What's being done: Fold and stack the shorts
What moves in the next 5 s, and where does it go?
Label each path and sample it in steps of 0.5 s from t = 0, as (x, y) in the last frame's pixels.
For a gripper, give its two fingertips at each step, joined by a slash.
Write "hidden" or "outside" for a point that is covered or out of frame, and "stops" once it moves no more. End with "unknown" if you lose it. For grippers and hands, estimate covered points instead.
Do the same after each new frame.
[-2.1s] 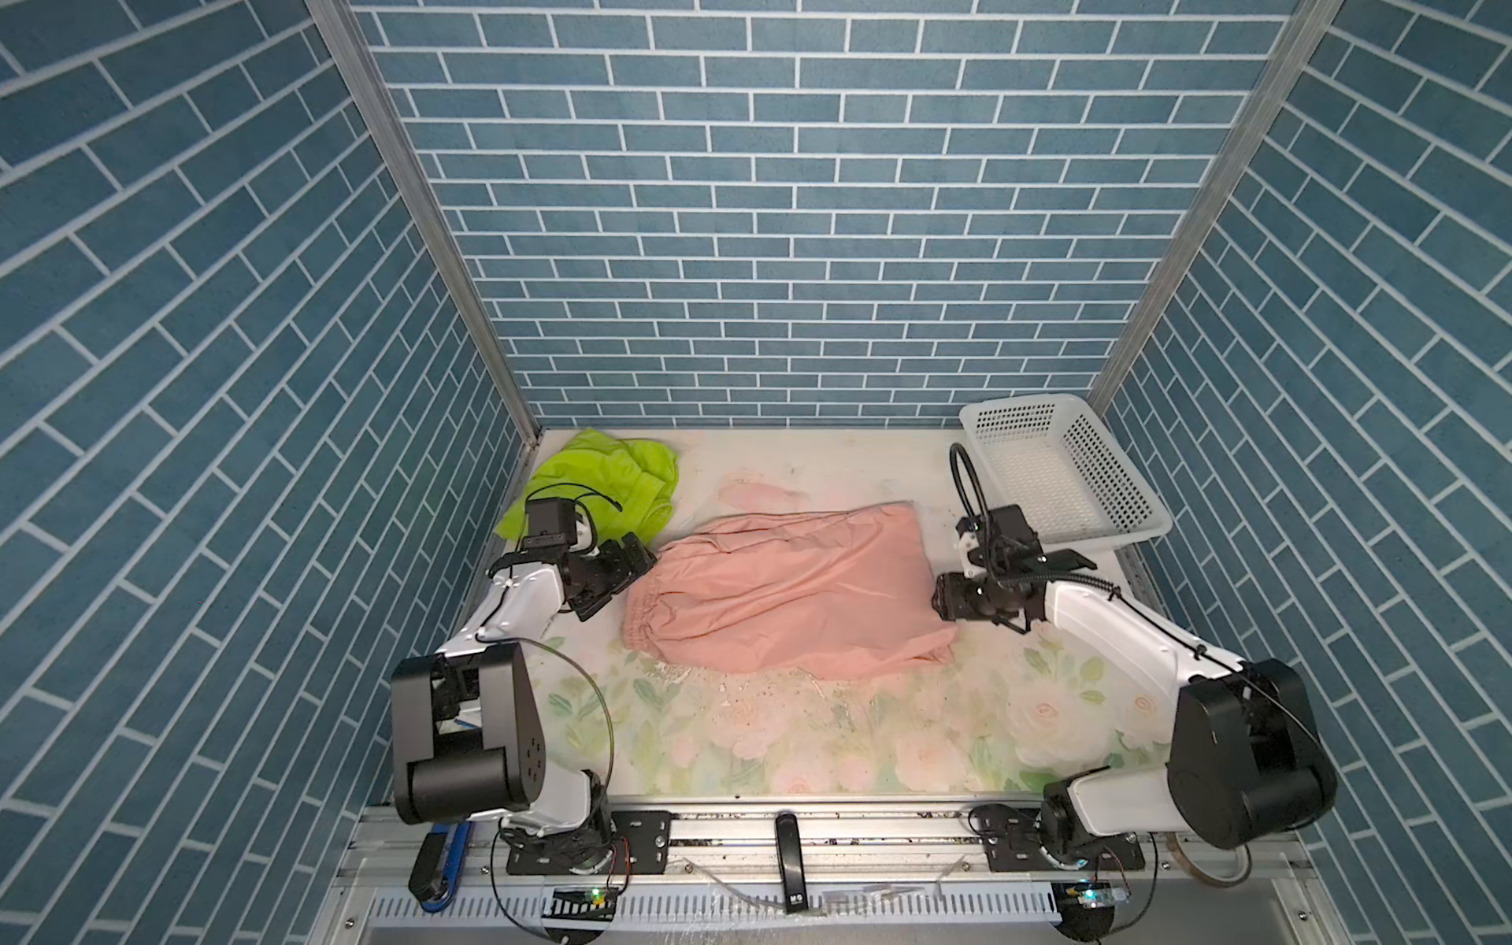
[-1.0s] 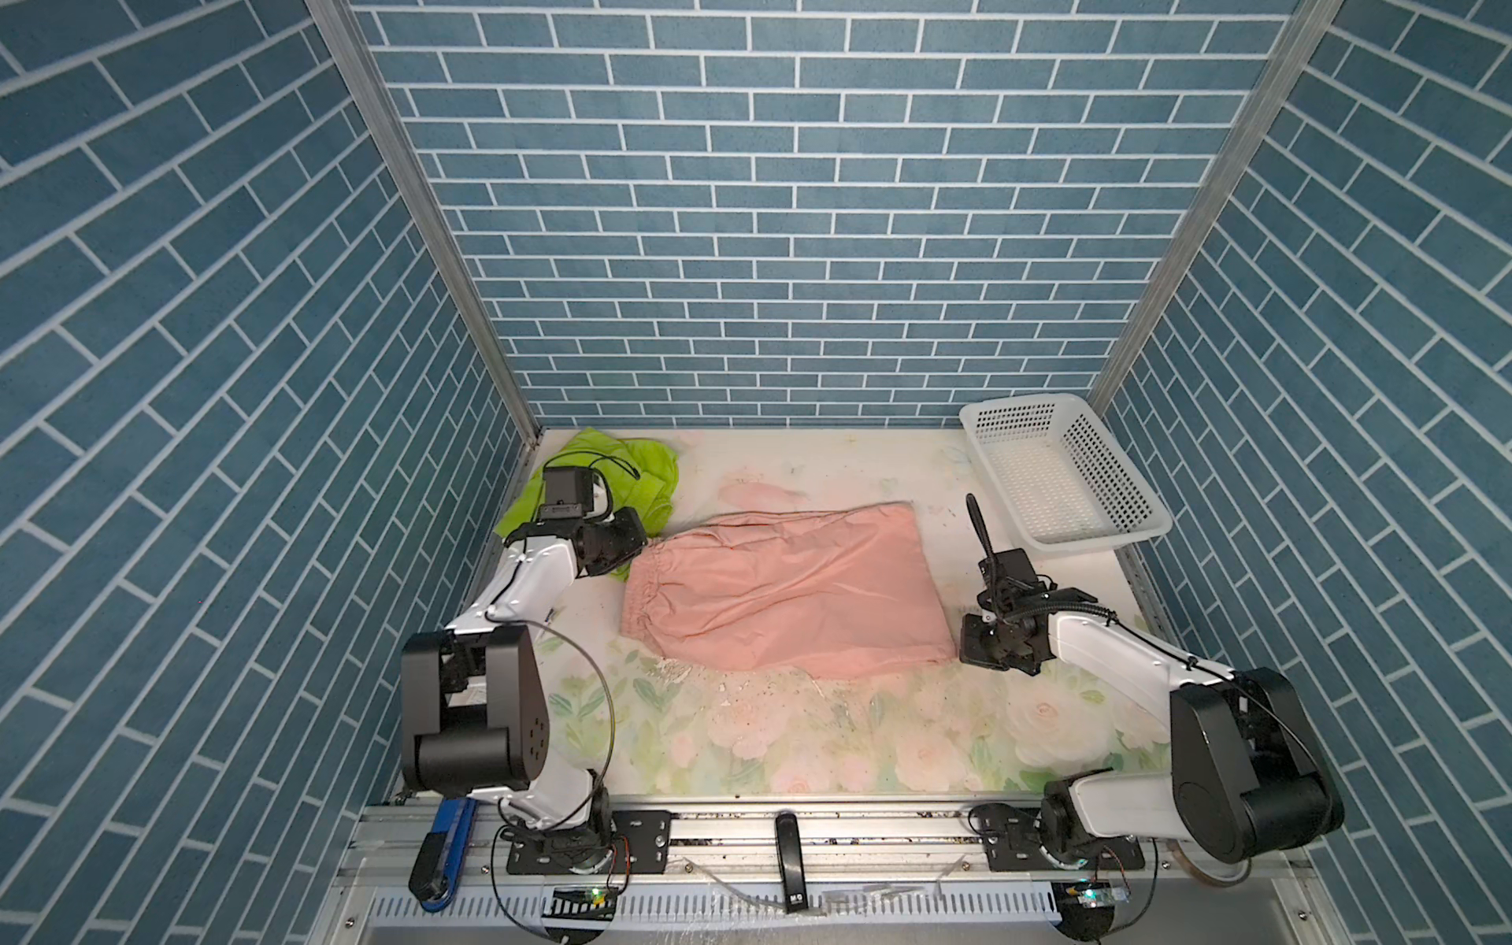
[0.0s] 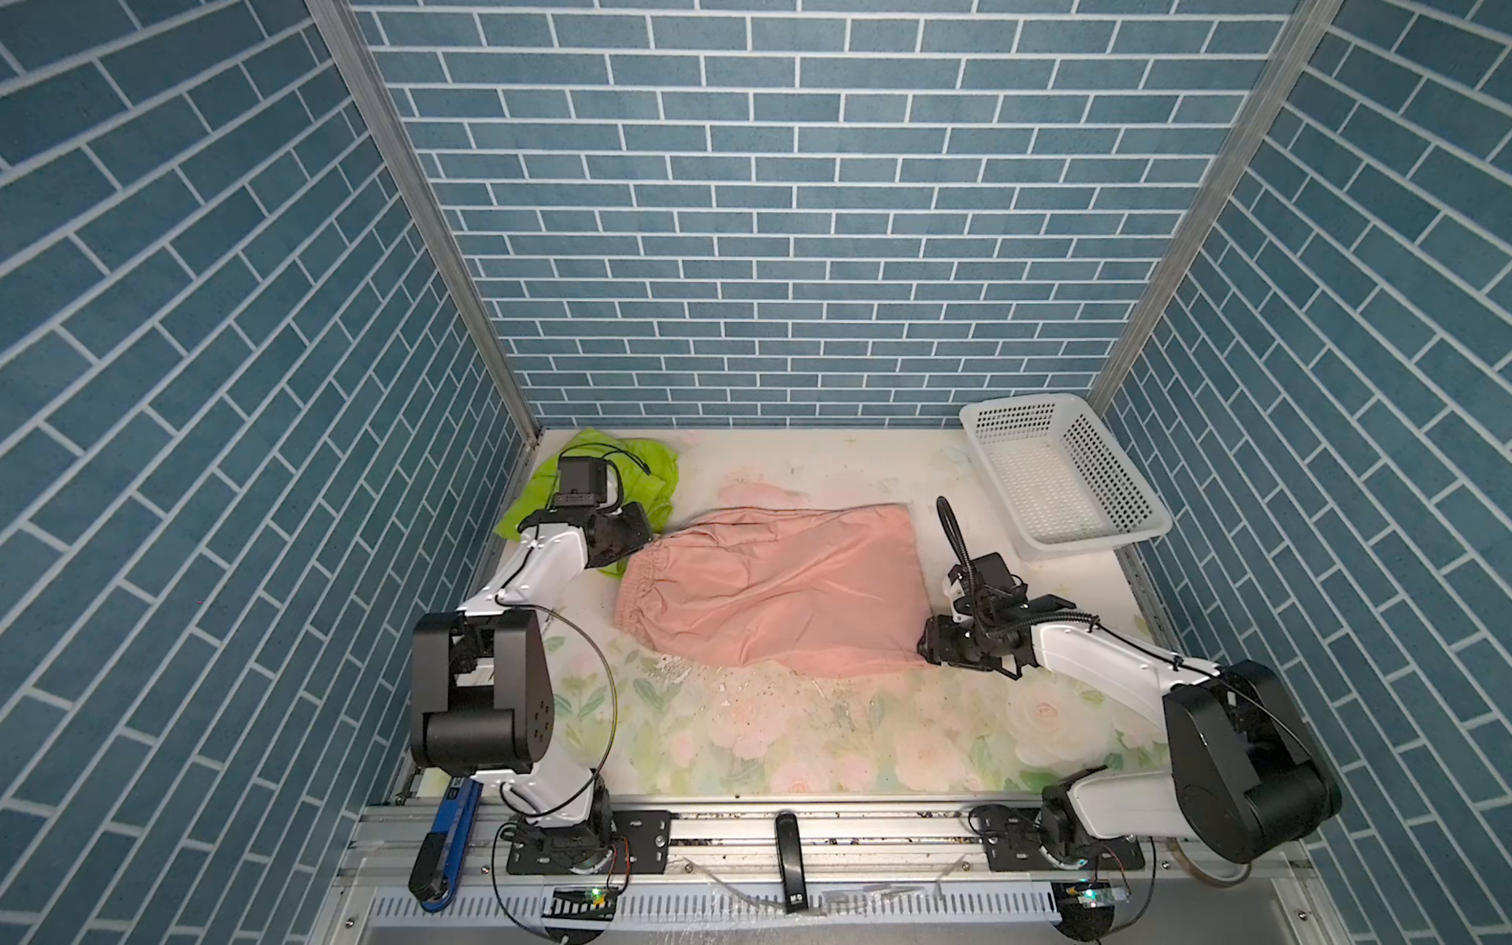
pink shorts: (777, 591) (793, 589) (805, 590) (806, 591) (806, 591) (806, 591) (806, 591) (806, 591) (830, 592) (845, 595) (846, 595)
robot's left gripper: (641, 536)/(643, 535) (638, 536)/(640, 535) (640, 537)/(642, 536) (631, 539)/(681, 521) (593, 539)/(650, 518) (617, 575)/(669, 550) (625, 585)/(676, 559) (624, 584)/(675, 558) (623, 586)/(674, 561) (605, 573)/(662, 552) (540, 553)/(593, 521)
robot's right gripper: (918, 650)/(948, 655) (923, 650)/(924, 650) (960, 641)/(970, 644) (957, 632)/(988, 637) (872, 637)/(904, 629) (918, 657)/(955, 662) (932, 646)/(962, 669) (925, 654)/(953, 677) (972, 650)/(972, 650) (998, 603)/(1031, 621) (773, 662)/(798, 622)

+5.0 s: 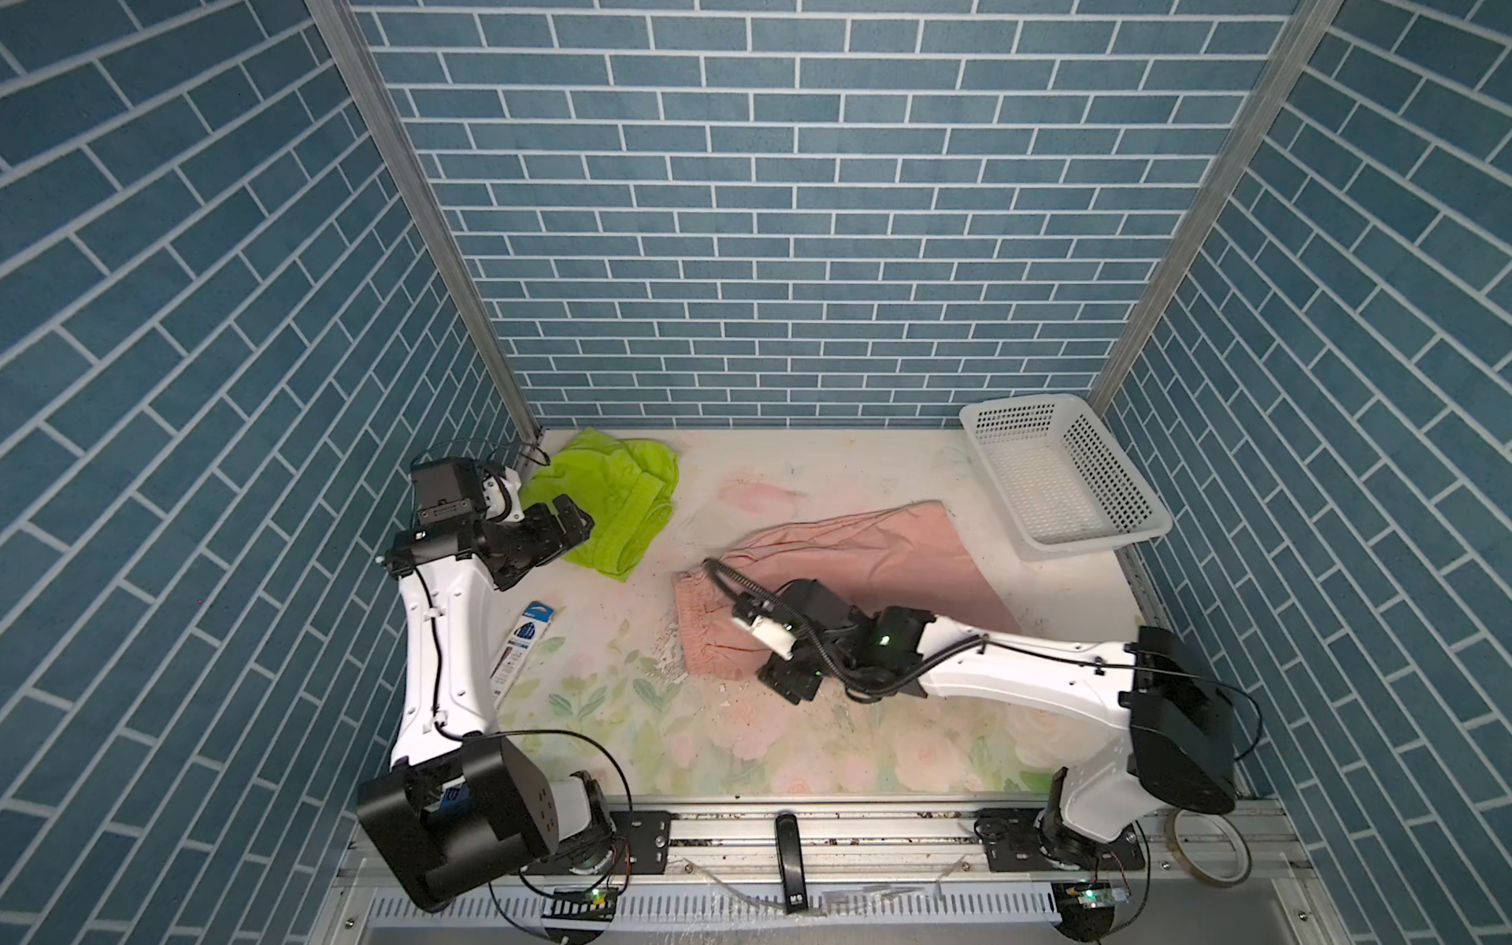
pink shorts: (846, 595) (846, 595) (843, 591) (848, 586) (848, 584) (848, 584) (848, 584) (818, 595) (774, 605) (770, 615) (773, 619)
robot's left gripper: (540, 554)/(592, 521) (537, 578)/(588, 542) (550, 601)/(598, 562) (589, 632)/(627, 590) (659, 622)/(684, 584) (690, 624)/(716, 587) (706, 614)/(727, 588) (702, 588)/(705, 585) (645, 583)/(649, 579) (642, 585)/(646, 581) (659, 561)/(664, 558)
robot's right gripper: (761, 671)/(784, 627) (712, 694)/(721, 644) (719, 655)/(723, 637) (727, 643)/(728, 642) (720, 630)/(720, 629) (717, 627)/(717, 626) (718, 630)/(718, 629) (745, 629)/(761, 602) (760, 672)/(760, 671) (731, 683)/(731, 682) (850, 678)/(850, 678)

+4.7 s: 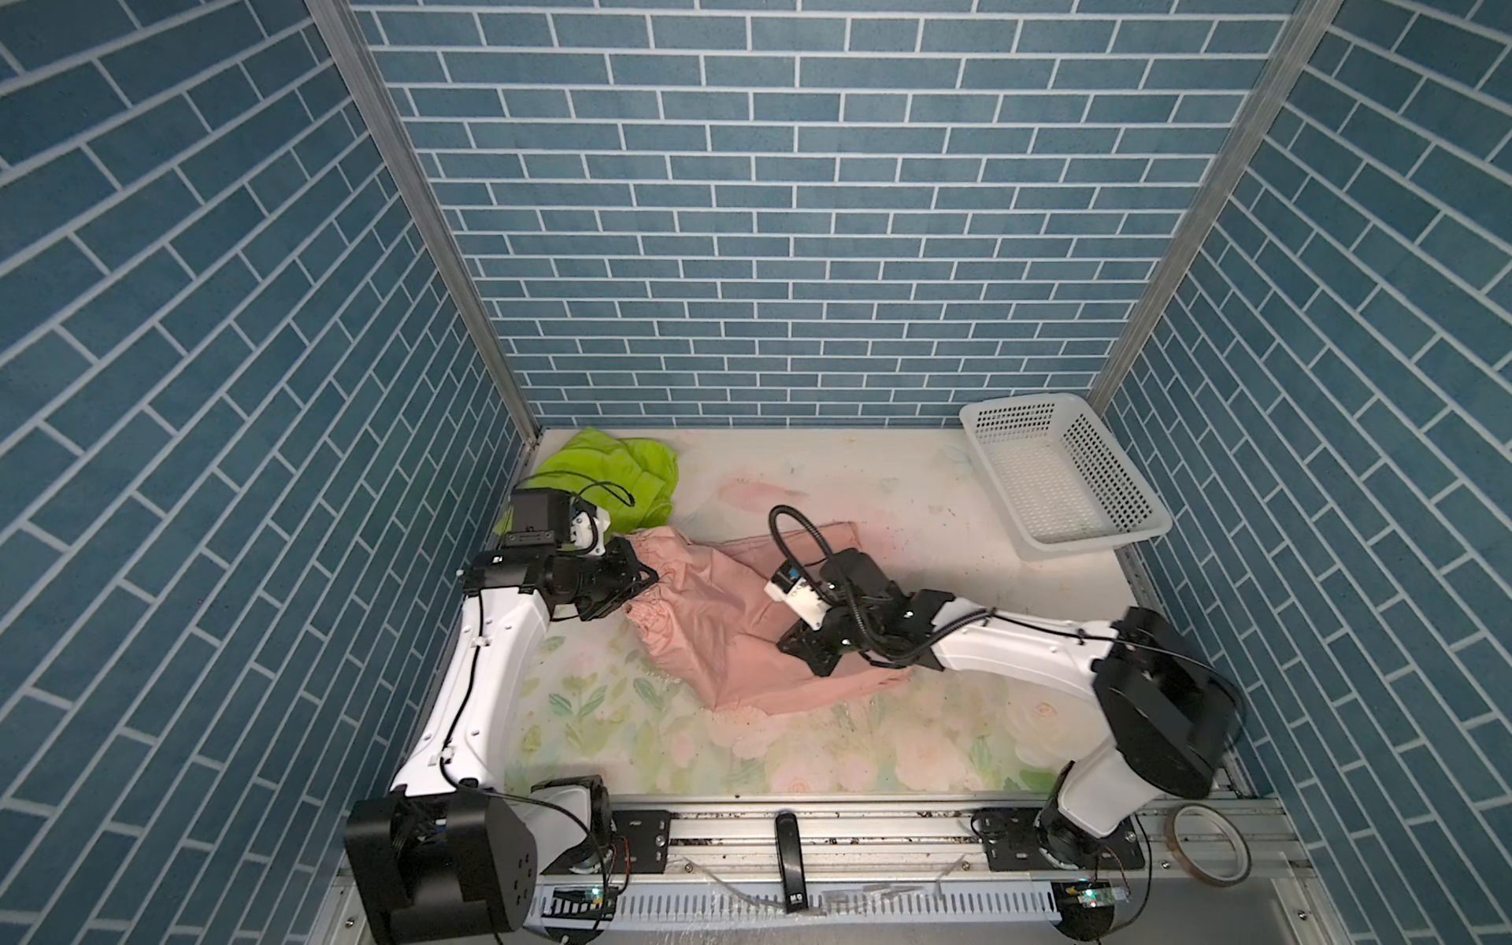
pink shorts: (768, 619) (776, 619) (786, 619) (795, 619) (801, 619) stops
robot's left gripper: (652, 580)/(656, 577) (676, 568)/(682, 565) (738, 555)/(744, 553) (786, 560)/(793, 558) (833, 569)/(841, 568) (811, 541)/(872, 540) (698, 581)/(758, 572) (657, 611)/(717, 594) (656, 619)/(714, 601) stops
robot's right gripper: (776, 651)/(779, 647) (877, 698)/(877, 698) (876, 696)/(876, 696) (873, 699)/(873, 699) (864, 707)/(868, 704) (904, 669)/(926, 656) (857, 624)/(890, 609) (849, 625)/(878, 614) (848, 607)/(876, 594) (846, 611)/(871, 601) (858, 621)/(859, 621)

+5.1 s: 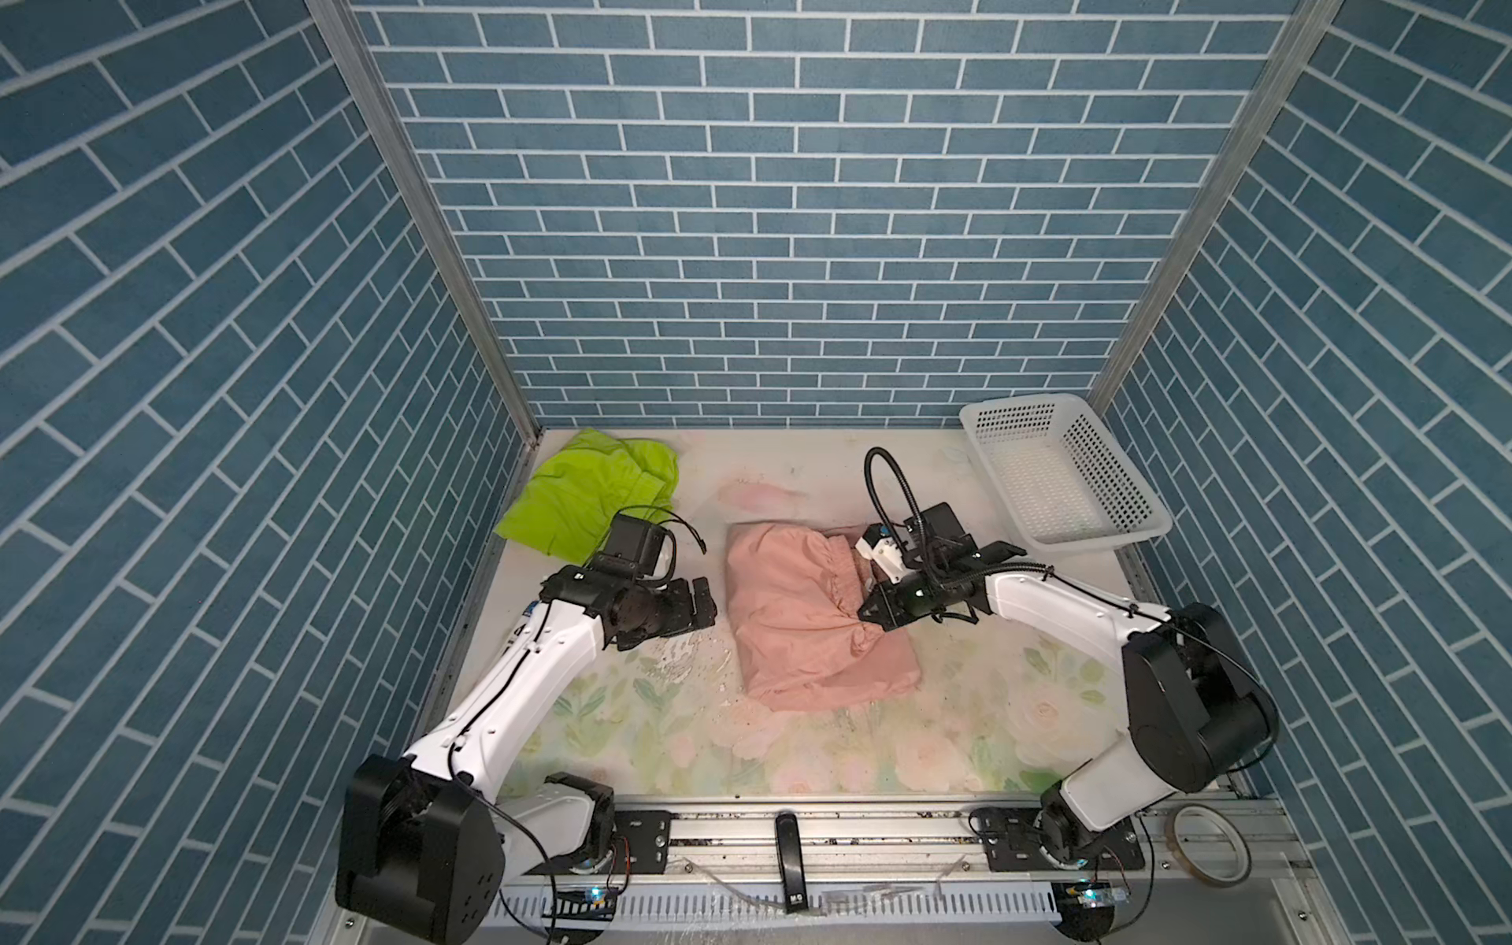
pink shorts: (813, 619) (823, 622) (828, 624) (831, 624) (833, 622) (833, 621) (832, 621) (836, 624) (836, 624) (845, 623) (867, 621)
lime green shorts: (593, 498) (593, 498) (593, 498) (593, 498) (593, 498) (593, 498) (593, 498) (594, 498) (602, 499) (636, 522) (697, 576)
robot's left gripper: (657, 628)/(715, 611) (655, 638)/(713, 623) (665, 635)/(721, 619) (723, 635)/(776, 629) (754, 660)/(807, 662) (733, 635)/(790, 638) (681, 585)/(738, 583) (586, 510)/(643, 502) (609, 517)/(660, 512) (647, 541)/(693, 527) (707, 602)/(755, 590)
robot's right gripper: (859, 616)/(860, 616) (885, 649)/(886, 649) (870, 606)/(887, 602) (846, 592)/(846, 592) (870, 580)/(870, 580) (876, 554)/(891, 554) (890, 651)/(911, 651) (903, 636)/(924, 634) (858, 638)/(878, 632) (874, 616)/(898, 616) (891, 644)/(915, 644)

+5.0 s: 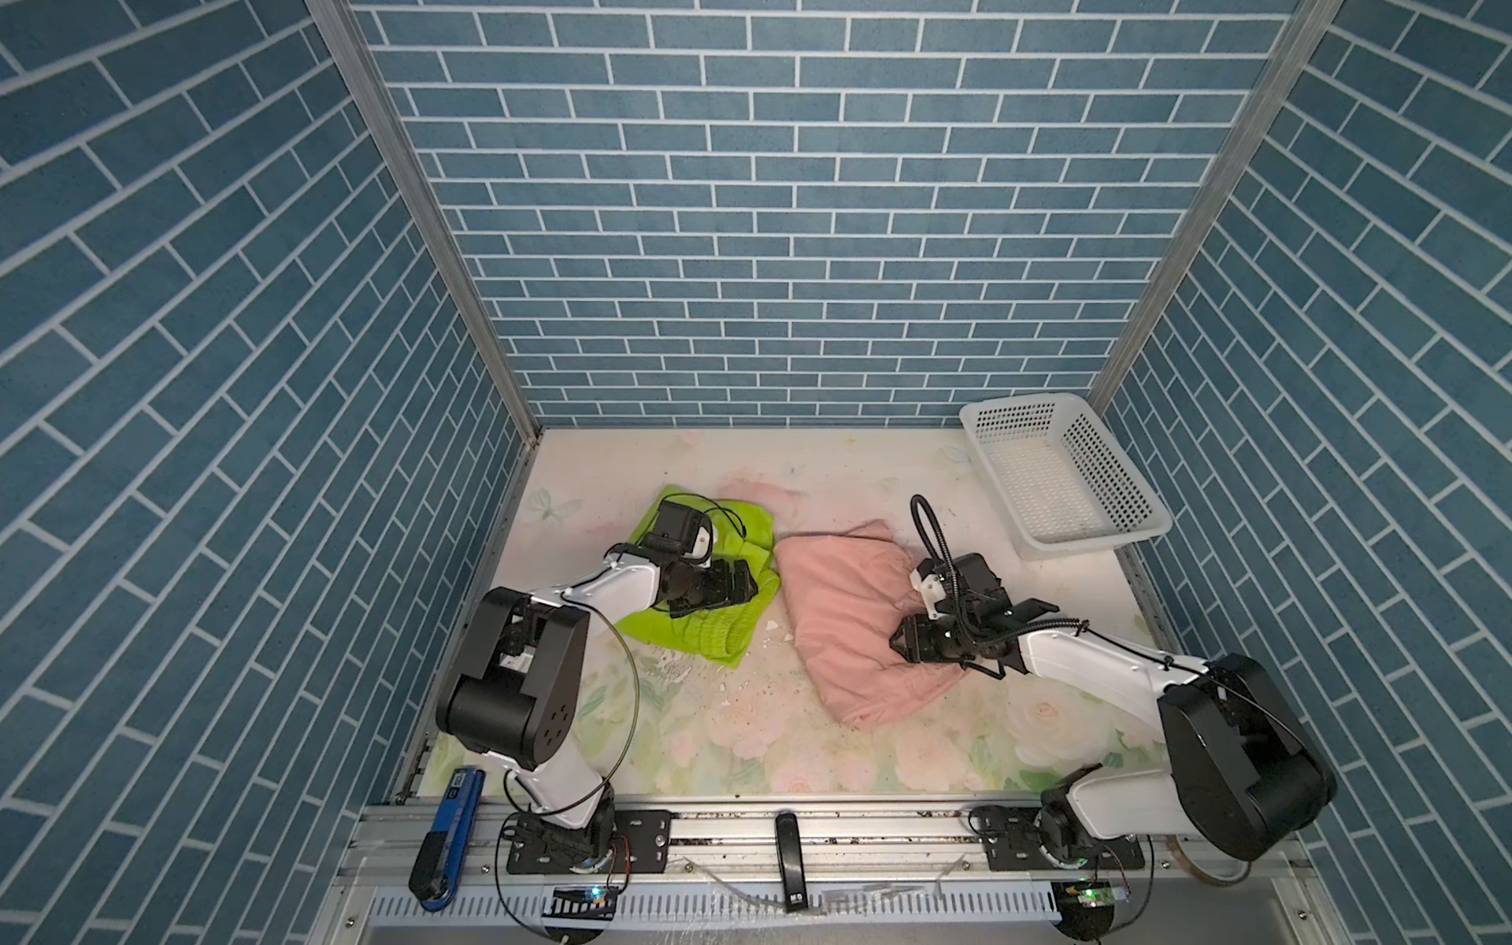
robot's left gripper: (707, 602)/(755, 590) (692, 588)/(744, 575) (750, 622)/(800, 617) (782, 636)/(832, 638) (806, 624)/(854, 626) (813, 628)/(843, 629) (837, 613)/(839, 613) (842, 605)/(844, 605) (833, 616)/(835, 616) stops
robot's right gripper: (891, 644)/(915, 644) (931, 625)/(963, 629) (945, 680)/(976, 686) (942, 621)/(983, 623) (930, 613)/(970, 615) (918, 614)/(945, 618) (927, 617)/(931, 617) (918, 632)/(950, 640) (921, 615)/(955, 623) (915, 612)/(962, 617) (909, 619)/(928, 620)

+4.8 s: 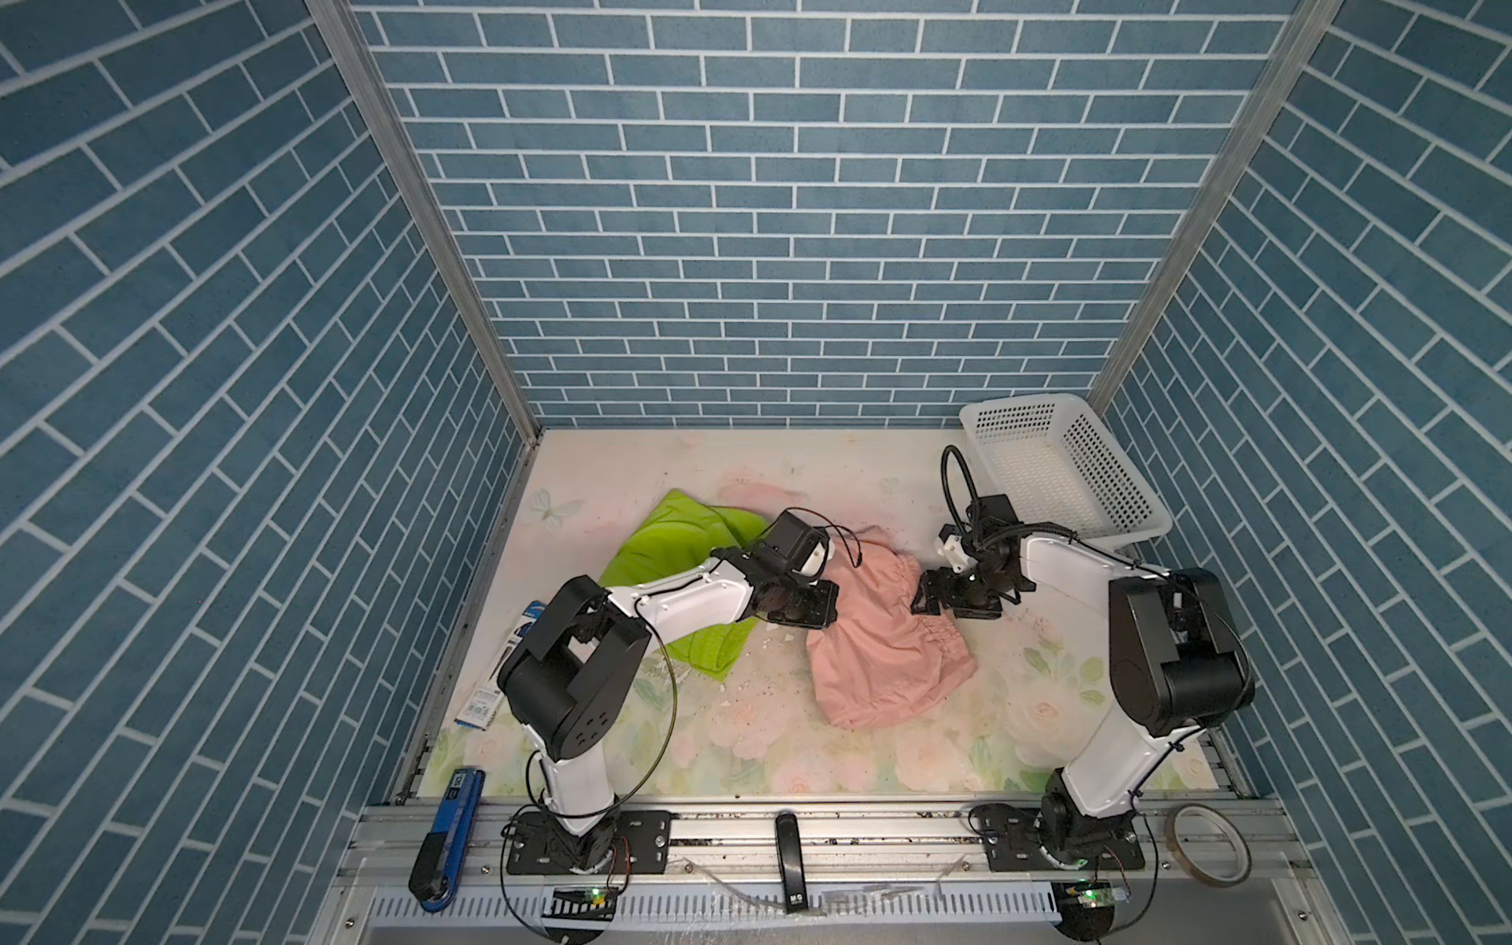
pink shorts: (886, 628) (830, 599) (773, 570) (713, 553) (692, 564) (688, 569) (688, 569) (689, 571) (688, 569) (685, 565) (676, 584)
robot's left gripper: (833, 616)/(835, 616) (831, 612)/(833, 612) (771, 548)/(773, 549) (697, 505)/(699, 505) (654, 537)/(656, 537) (612, 526)/(662, 519) (608, 582)/(662, 560) (603, 617)/(655, 588) (602, 632)/(635, 601) (612, 578)/(614, 576) (591, 570)/(595, 567)
robot's right gripper: (912, 611)/(952, 615) (913, 621)/(915, 622) (847, 596)/(851, 596) (746, 554)/(750, 555) (726, 574)/(736, 576) (725, 601)/(762, 593) (731, 619)/(767, 609) (729, 622)/(757, 615) (728, 614)/(737, 612) (728, 614)/(729, 613) (687, 643)/(701, 630)

